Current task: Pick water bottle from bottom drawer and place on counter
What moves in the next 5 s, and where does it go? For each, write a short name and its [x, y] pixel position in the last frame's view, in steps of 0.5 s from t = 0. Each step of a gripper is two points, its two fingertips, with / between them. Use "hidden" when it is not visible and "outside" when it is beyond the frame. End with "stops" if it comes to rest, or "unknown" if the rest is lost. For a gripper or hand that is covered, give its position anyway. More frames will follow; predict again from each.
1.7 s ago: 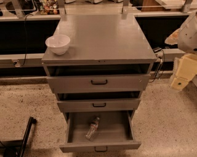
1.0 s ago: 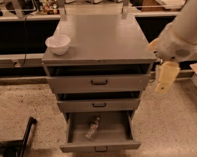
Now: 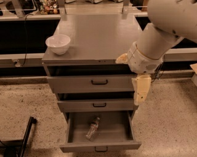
robot gripper: [116, 62]/[137, 105] [110, 65]/[135, 104] [102, 69]/[132, 101] [93, 74]/[129, 97] [89, 79]/[129, 95] [86, 84]/[127, 94] [83, 87]/[123, 95] [81, 89]/[120, 97] [79, 91]/[117, 99] [80, 103]/[114, 114] [78, 108]/[108, 121]

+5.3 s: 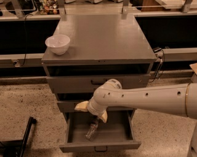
robot gripper: [75, 109]/[105, 122] [77, 119]/[107, 130] [80, 130]/[109, 137] [80, 129]/[109, 137] [82, 130]/[110, 139] [83, 130]/[109, 142] [83, 125]/[106, 140] [84, 124]/[107, 138] [85, 122]/[106, 136] [83, 123]/[103, 135] [81, 124]/[102, 135]

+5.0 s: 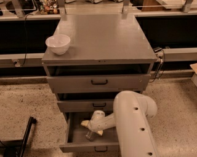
clear plastic water bottle: [93, 128] [93, 128] [93, 128] [93, 128] [94, 128] [96, 125] [95, 125] [93, 129] [96, 128] [94, 126] [95, 113]
robot gripper: [81, 124]/[102, 135] [81, 125]/[101, 136] [82, 126]/[101, 136] [85, 127]/[99, 135] [88, 128]/[97, 134] [91, 125]/[100, 131] [90, 125]/[98, 130] [88, 129]/[95, 134] [91, 128]/[97, 134] [89, 125]/[95, 131] [89, 113]/[95, 119]

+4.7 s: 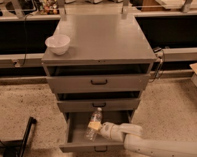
clear plastic water bottle: [94, 125] [95, 108] [96, 90] [97, 70] [99, 51] [101, 40] [100, 39] [97, 38] [95, 40] stops
robot gripper: [89, 125]/[94, 131] [90, 107]/[95, 114] [90, 89]/[96, 97] [90, 69]/[96, 78] [91, 50]/[99, 59] [92, 39]/[102, 49] [91, 39]/[102, 49] [89, 38]/[101, 48] [88, 40]/[101, 48] [90, 41]/[102, 48] [88, 41]/[100, 47]

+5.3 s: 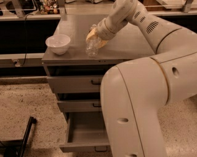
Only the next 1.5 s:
clear plastic water bottle: [93, 41] [89, 43] [84, 44] [84, 44]
robot gripper: [86, 41]/[98, 48] [82, 38]/[100, 49] [78, 34]/[104, 50] [79, 30]/[109, 49]

